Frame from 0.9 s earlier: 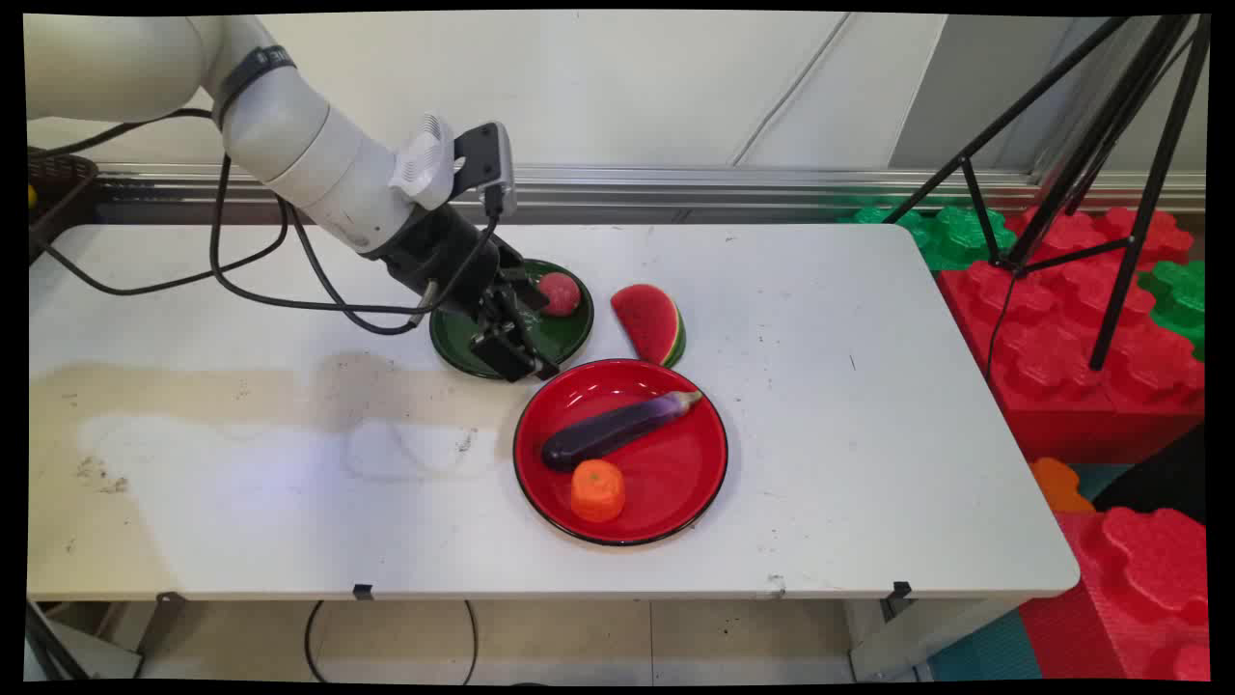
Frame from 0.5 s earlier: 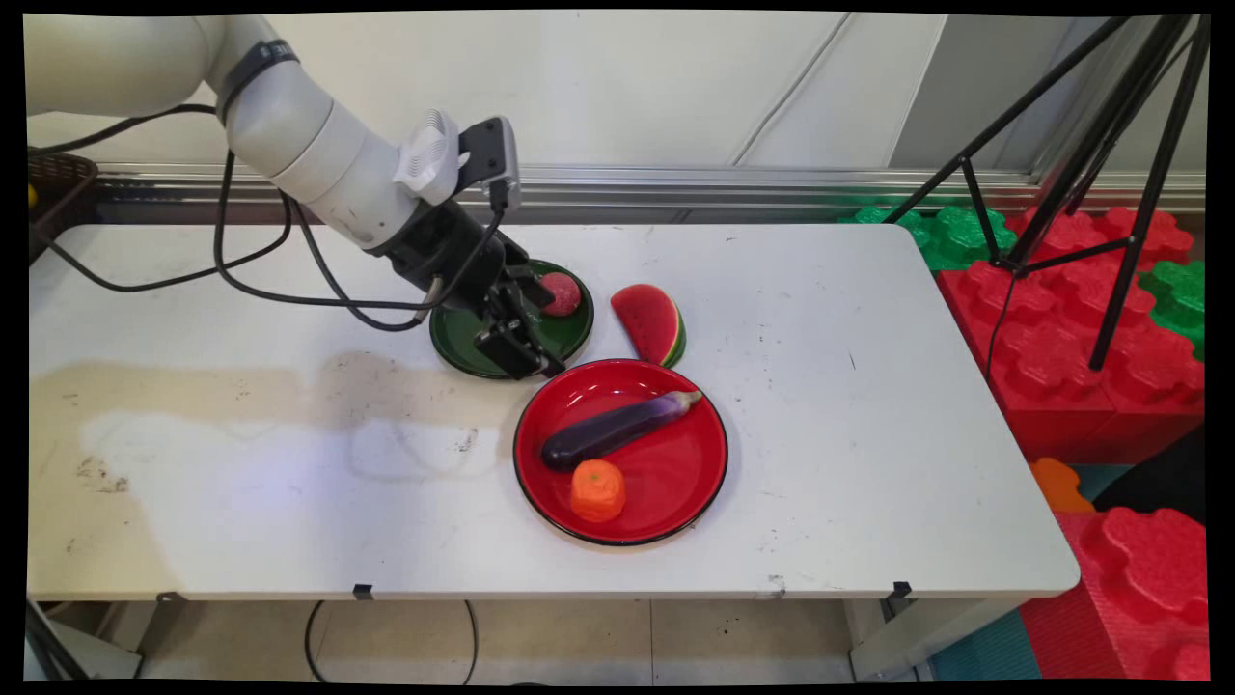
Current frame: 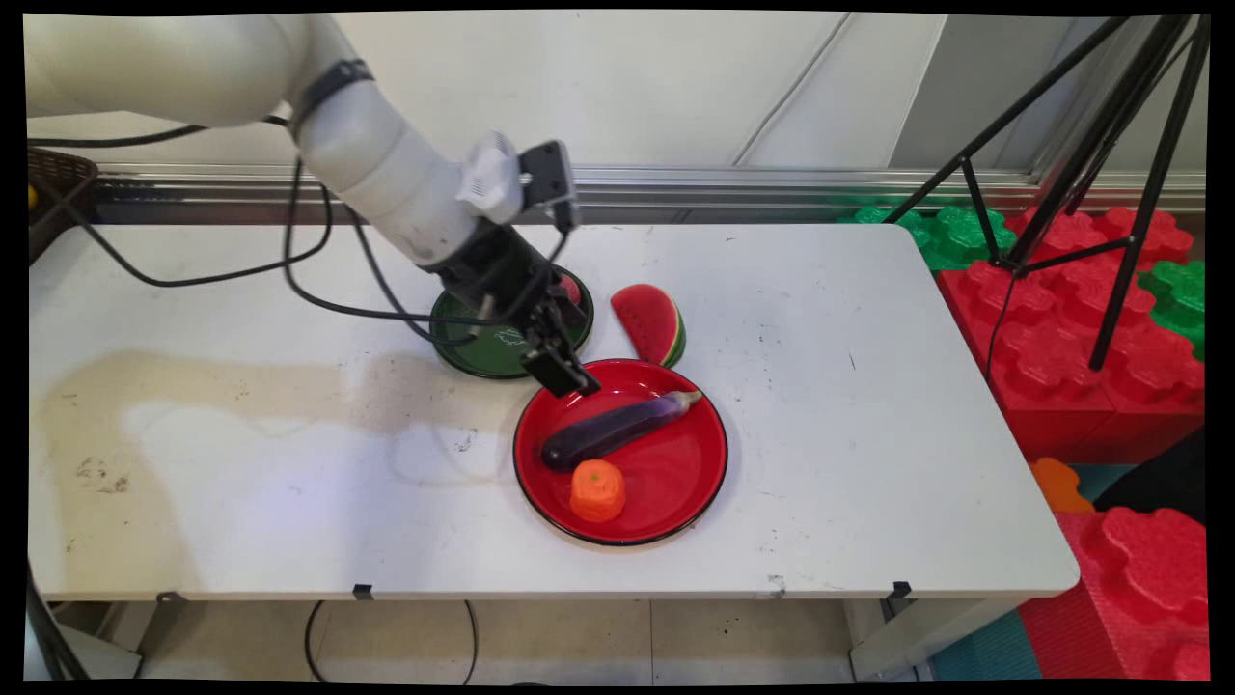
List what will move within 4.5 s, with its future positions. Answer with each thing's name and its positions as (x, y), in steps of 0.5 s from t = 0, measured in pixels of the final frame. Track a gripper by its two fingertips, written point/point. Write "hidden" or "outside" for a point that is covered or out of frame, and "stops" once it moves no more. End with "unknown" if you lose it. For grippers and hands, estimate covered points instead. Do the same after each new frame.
purple eggplant: (616, 429) (616, 429) (616, 429) (614, 425) (607, 408) (594, 374) (525, 339) (420, 347) (367, 371) (381, 398)
robot gripper: (592, 390)/(581, 320) (614, 416)/(599, 351) (632, 437)/(614, 381) (638, 437)/(622, 400) (633, 414)/(622, 387) (623, 379)/(612, 352) (558, 341)/(549, 315) (458, 347)/(451, 320) (409, 375)/(401, 347) (420, 402)/(412, 375)

